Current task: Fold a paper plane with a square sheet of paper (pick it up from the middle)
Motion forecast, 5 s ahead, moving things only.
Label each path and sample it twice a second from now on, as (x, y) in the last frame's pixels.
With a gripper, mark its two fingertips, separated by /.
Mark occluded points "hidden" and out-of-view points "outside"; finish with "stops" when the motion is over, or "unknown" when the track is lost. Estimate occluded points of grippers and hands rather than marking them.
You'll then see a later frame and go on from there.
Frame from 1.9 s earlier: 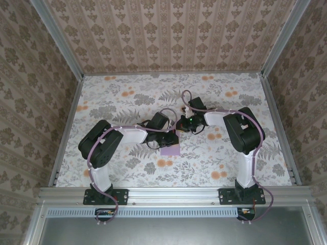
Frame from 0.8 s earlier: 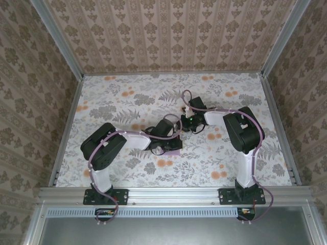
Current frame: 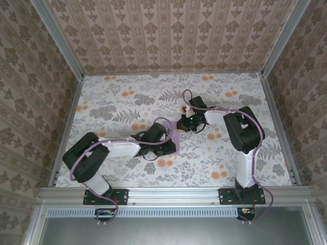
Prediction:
robot's left gripper: (174, 150)/(175, 150) (144, 135)/(155, 130) (143, 138)/(157, 132) (155, 149)/(168, 144) (159, 152)/(169, 146) (162, 150)/(174, 145) (162, 147)/(173, 142) (159, 141)/(168, 136) (138, 140)/(147, 130) (129, 146)/(139, 134) (129, 146)/(139, 134)
robot's right gripper: (176, 129)/(177, 129) (177, 125)/(182, 126) (175, 124)/(179, 125) (176, 124)/(180, 125) (177, 124)/(180, 125) (177, 124)/(180, 126) (177, 124)/(180, 126) (176, 124)/(180, 125) (163, 139)/(175, 135) (161, 151)/(174, 141) (161, 152)/(174, 144)

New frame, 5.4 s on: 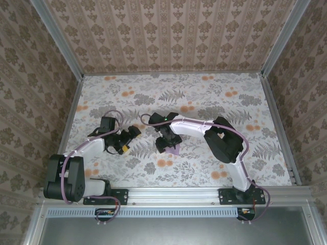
robot's left gripper: (129, 147)/(139, 135) (130, 147)/(140, 135) (130, 147)/(141, 135) (133, 146)/(143, 135) (154, 142)/(157, 140) (163, 146)/(163, 146) (163, 146)/(163, 146) (165, 144)/(165, 144) (168, 139)/(169, 139) stops
robot's right gripper: (163, 150)/(174, 144) (162, 149)/(174, 144) (162, 149)/(174, 144) (165, 147)/(174, 144) (165, 146)/(174, 144) (165, 145)/(174, 144) (165, 137)/(174, 137) (170, 139)/(176, 139) (171, 139)/(175, 139) (172, 138)/(175, 138) (174, 135)/(181, 137)

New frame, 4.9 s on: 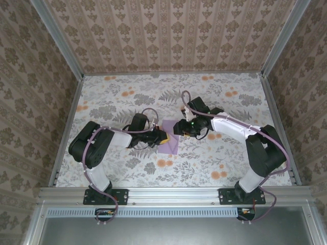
robot's right gripper: (174, 133)/(181, 135) (173, 139)/(179, 140) (174, 141)/(176, 141) (174, 143)/(177, 143) (175, 142)/(176, 142) (175, 141)/(175, 141) (175, 139)/(175, 139) (175, 138)/(175, 138) (174, 137)/(177, 137) (175, 137)/(182, 139) (174, 136)/(177, 138)

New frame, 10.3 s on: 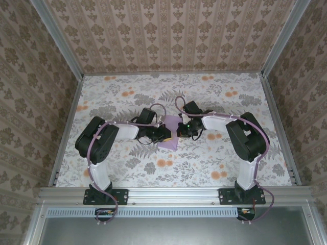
robot's right gripper: (178, 135)/(178, 135) (178, 135)/(178, 135) (178, 134)/(178, 134) (177, 134)/(180, 134) (176, 137)/(176, 137) (172, 144)/(172, 144) (173, 145)/(173, 145) (173, 145)/(173, 145) (172, 144)/(173, 144) (174, 146)/(174, 146) (177, 148)/(177, 148)

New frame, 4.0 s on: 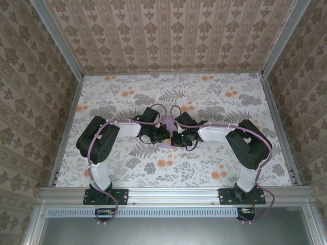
robot's left gripper: (169, 139)/(169, 139) (169, 139)/(169, 139) (169, 139)/(169, 139) (169, 139)/(169, 139) (170, 139)/(171, 138) (170, 139)/(171, 139) (160, 131)/(160, 131) (162, 127)/(162, 127) (165, 133)/(166, 133) (159, 127)/(160, 127) (167, 135)/(167, 135)

